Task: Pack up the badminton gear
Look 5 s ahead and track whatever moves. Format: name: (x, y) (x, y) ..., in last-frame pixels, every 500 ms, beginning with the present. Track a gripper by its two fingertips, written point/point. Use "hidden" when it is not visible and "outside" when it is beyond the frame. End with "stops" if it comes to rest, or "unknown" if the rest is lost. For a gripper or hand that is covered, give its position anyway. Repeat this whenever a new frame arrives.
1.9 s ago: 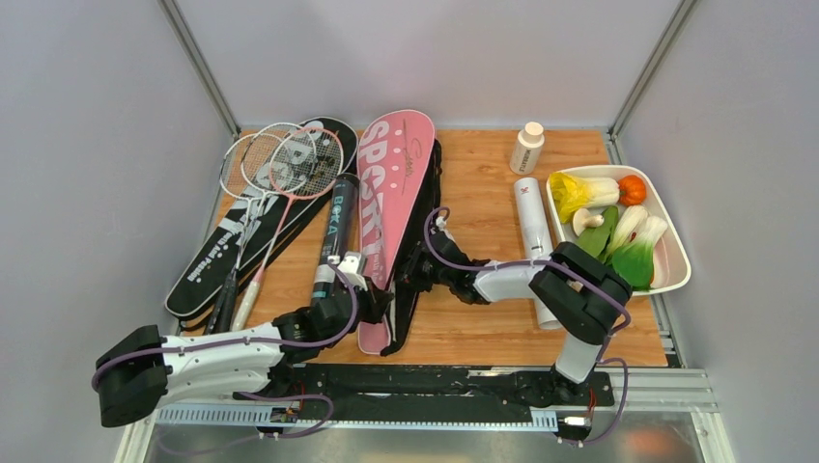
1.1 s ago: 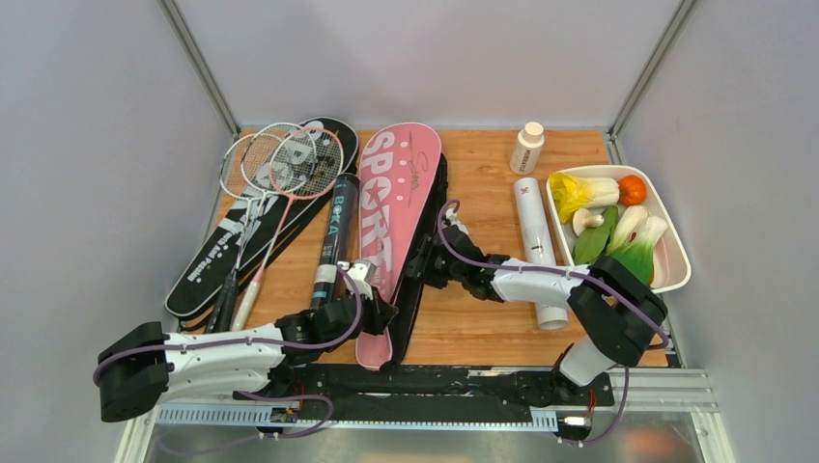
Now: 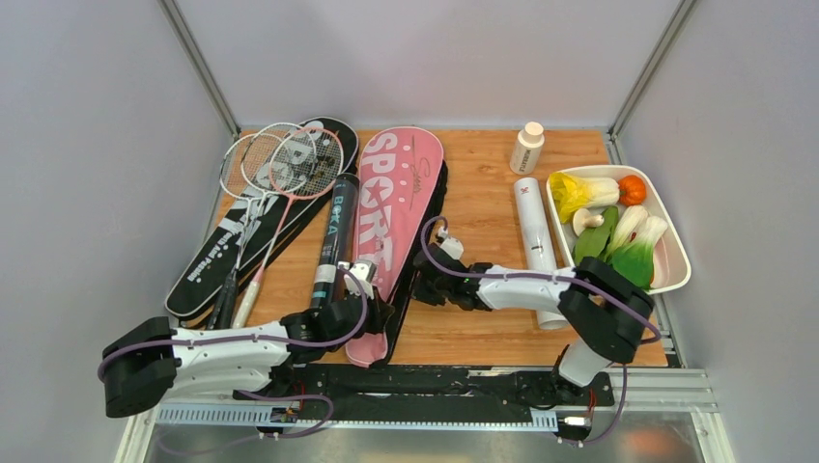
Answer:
pink racket bag: (395, 224) (397, 224) (396, 222) (398, 223) (424, 217) (443, 216) (445, 217) (441, 217) (434, 217) stops
robot's left gripper: (393, 307)/(393, 307) (395, 304)/(395, 304) (392, 303)/(392, 303) (392, 303)/(392, 303) (394, 297)/(394, 297) (384, 298)/(384, 298) (385, 297)/(385, 297) (380, 293)/(380, 293) (383, 289)/(383, 289) (390, 295)/(390, 295) (388, 289)/(388, 289)
robot's right gripper: (410, 294)/(410, 294) (408, 290)/(415, 292) (406, 266)/(424, 273) (416, 264)/(416, 264) (423, 255)/(423, 255) (424, 271)/(424, 271) (433, 280)/(433, 280) (439, 310)/(439, 310) (443, 305)/(453, 306) (416, 274)/(429, 275) (394, 306)/(407, 295)

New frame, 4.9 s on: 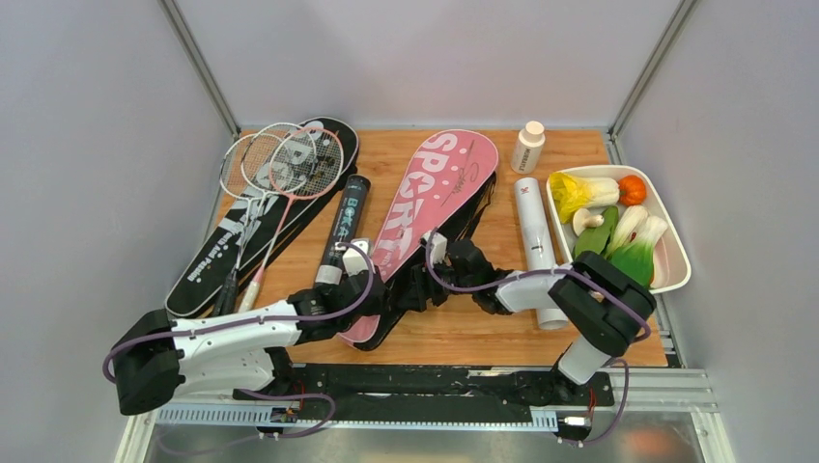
pink racket bag: (431, 217) (429, 217) (427, 217) (429, 219) (433, 222) (437, 225) (440, 227) (440, 227) (434, 226) (418, 224) (403, 223)
white-handled racket: hidden hidden (426, 229) (427, 229) (430, 233) (432, 237) (434, 239) (434, 239) (429, 239) (414, 238) (400, 237)
black shuttlecock tube: (340, 243) (340, 243) (335, 243) (325, 240) (327, 240) (328, 240) (331, 241) (336, 242) (335, 242) (324, 240) (313, 239)
robot's left gripper: (389, 290)/(389, 290) (383, 288)/(383, 288) (379, 289)/(379, 289) (374, 291)/(374, 291) (371, 288)/(371, 288) (368, 292)/(368, 292) (352, 293)/(352, 293) (362, 289)/(362, 289) (361, 286)/(361, 286) (360, 295)/(360, 295) (360, 297)/(360, 297)
robot's right gripper: (398, 303)/(412, 294) (385, 327)/(390, 312) (391, 323)/(391, 323) (392, 317)/(392, 317) (399, 322)/(399, 322) (402, 366)/(402, 366) (370, 366)/(370, 366) (372, 365)/(382, 352) (390, 314)/(412, 315) (378, 295)/(385, 297) (400, 268)/(403, 269)

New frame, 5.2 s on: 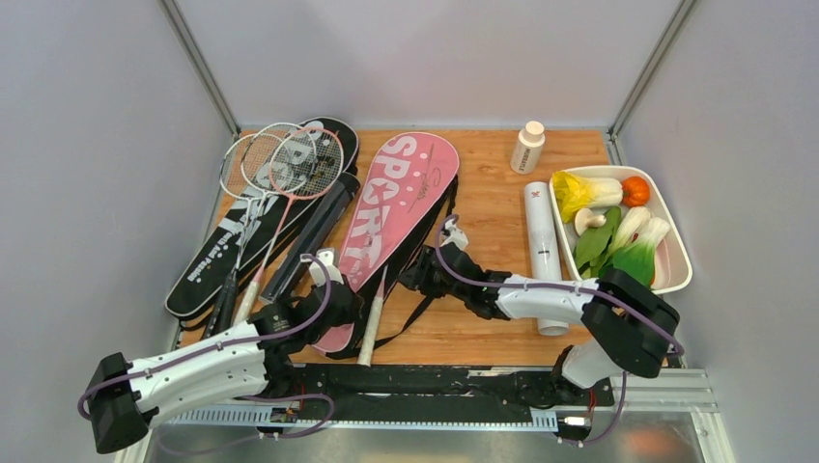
pink racket bag: (398, 223) (399, 224) (403, 224) (408, 224) (409, 225) (410, 225) (413, 228) (416, 230) (408, 221) (401, 212) (401, 212)
white-handled racket: (395, 237) (400, 237) (406, 237) (413, 237) (415, 237) (415, 237) (421, 235) (426, 237) hidden hidden hidden
robot's left gripper: (362, 299)/(362, 299) (371, 304)/(371, 304) (368, 302)/(379, 302) (388, 301)/(406, 304) (406, 330)/(426, 332) (404, 342)/(424, 343) (414, 334)/(414, 334) (415, 334)/(416, 334) (414, 310)/(416, 309) (412, 304)/(414, 303) (407, 303)/(409, 303)
robot's right gripper: (399, 279)/(411, 283) (403, 323)/(421, 335) (419, 327)/(419, 327) (435, 316)/(435, 316) (444, 325)/(444, 325) (451, 328)/(451, 328) (448, 347)/(448, 347) (435, 354)/(435, 354) (434, 377)/(434, 377) (439, 334)/(447, 337) (431, 285)/(450, 290)

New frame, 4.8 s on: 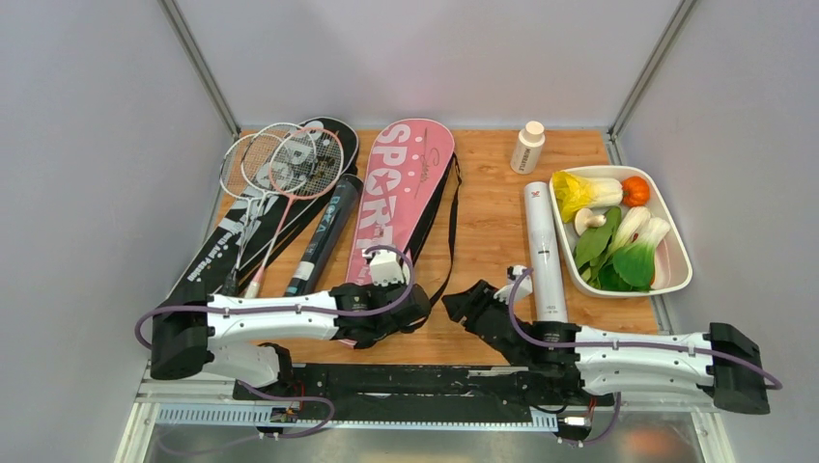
robot's left gripper: (408, 304)/(410, 303) (406, 303)/(408, 303) (405, 308)/(407, 307) (392, 310)/(399, 309) (365, 308)/(381, 308) (363, 322)/(365, 322) (381, 341)/(381, 341) (390, 359)/(390, 359) (384, 359)/(386, 360) (372, 317)/(389, 317) (386, 339)/(388, 339)
robot's right gripper: (444, 300)/(459, 306) (420, 286)/(438, 290) (396, 289)/(408, 292) (391, 289)/(394, 291) (395, 289)/(399, 290) stops

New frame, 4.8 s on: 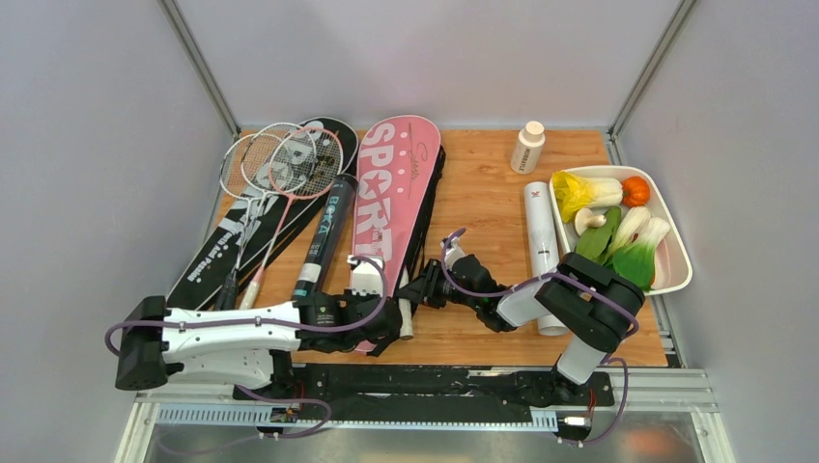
robot's left gripper: (379, 315)/(384, 316) (395, 362)/(395, 362) (403, 343)/(412, 346) (363, 309)/(380, 311) (376, 309)/(395, 314) (382, 317)/(388, 318) (380, 311)/(380, 311) (375, 313)/(375, 313) (377, 310)/(377, 310) (371, 312)/(371, 312) (370, 318)/(377, 319)
robot's right gripper: (397, 292)/(401, 293) (397, 292)/(401, 293) (398, 292)/(401, 293) (397, 292)/(400, 294) (396, 292)/(400, 294) (397, 293)/(400, 295) (387, 287)/(390, 289) (378, 287)/(381, 289) (368, 286)/(372, 289) (361, 289)/(367, 292) (382, 270)/(401, 273)

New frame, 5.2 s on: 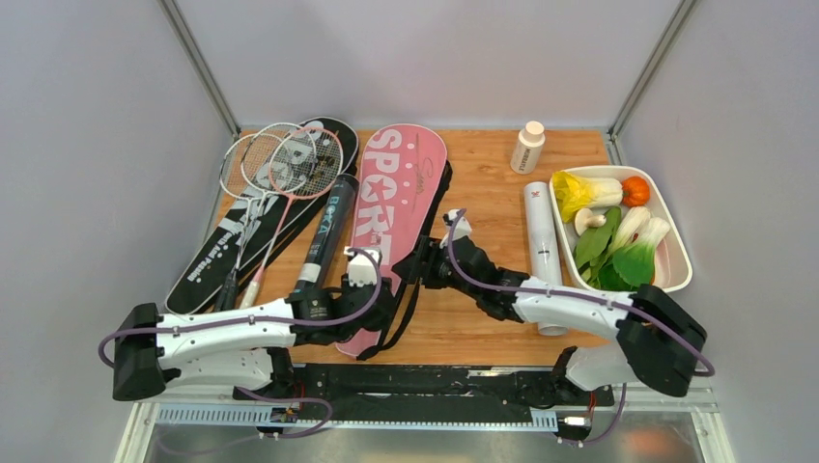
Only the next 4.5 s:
pink badminton racket: (287, 208) (287, 208) (287, 208) (279, 208) (275, 177) (336, 165) (384, 183) (388, 185) (396, 195) (453, 207)
robot's left gripper: (369, 304)/(390, 306) (280, 238)/(301, 235) (265, 247)/(280, 248) (266, 253)/(272, 253) (273, 236)/(273, 236) (348, 216)/(348, 216) (383, 246)/(383, 246) (398, 247)/(398, 247) (393, 246)/(416, 244) (384, 259)/(403, 265)
robot's right gripper: (394, 268)/(413, 270) (426, 254)/(442, 251) (437, 252)/(454, 246) (433, 253)/(452, 247) (425, 254)/(444, 251) (419, 230)/(438, 231) (398, 264)/(414, 261) (382, 287)/(396, 283) (396, 293)/(400, 292) (439, 303)/(442, 303)

